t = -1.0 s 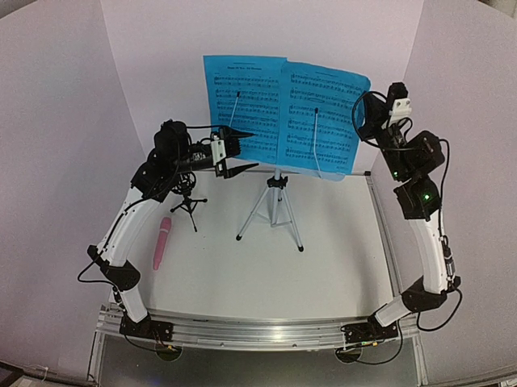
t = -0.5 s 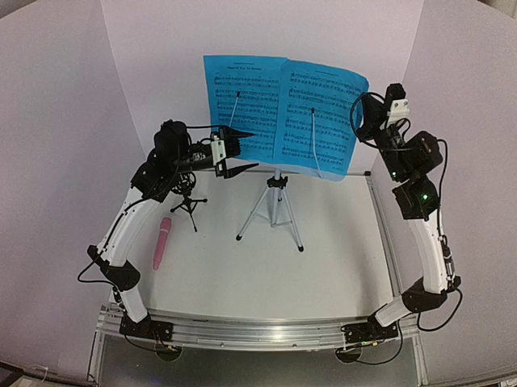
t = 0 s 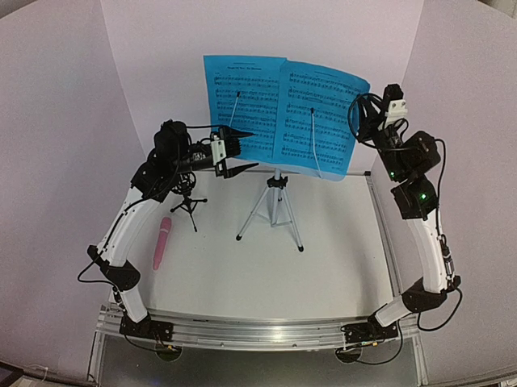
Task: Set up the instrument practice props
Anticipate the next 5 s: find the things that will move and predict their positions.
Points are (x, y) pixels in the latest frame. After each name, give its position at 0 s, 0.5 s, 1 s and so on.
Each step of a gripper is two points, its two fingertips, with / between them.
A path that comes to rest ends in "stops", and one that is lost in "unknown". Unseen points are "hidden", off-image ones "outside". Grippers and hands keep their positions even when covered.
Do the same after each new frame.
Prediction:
pink toy microphone: (162, 242) (162, 242) (162, 242) (162, 242) (162, 242) (159, 234) (145, 193) (131, 153) (162, 145) (175, 154) (176, 158)
left gripper: (255, 135)/(259, 164) (239, 137)/(246, 168) (174, 151)/(190, 181) (131, 176)/(151, 200) (150, 209)/(162, 220) (161, 226)/(168, 227) (143, 188)/(153, 189) (126, 151)/(139, 150) (157, 143)/(170, 144) (170, 151)/(182, 154) (172, 157)/(184, 160)
right gripper: (358, 96)/(366, 97) (354, 113)/(373, 113) (360, 171)/(364, 188) (345, 211)/(343, 228) (342, 225)/(340, 241) (340, 234)/(338, 251) (342, 233)/(341, 250) (344, 231)/(344, 249) (346, 231)/(345, 251) stops

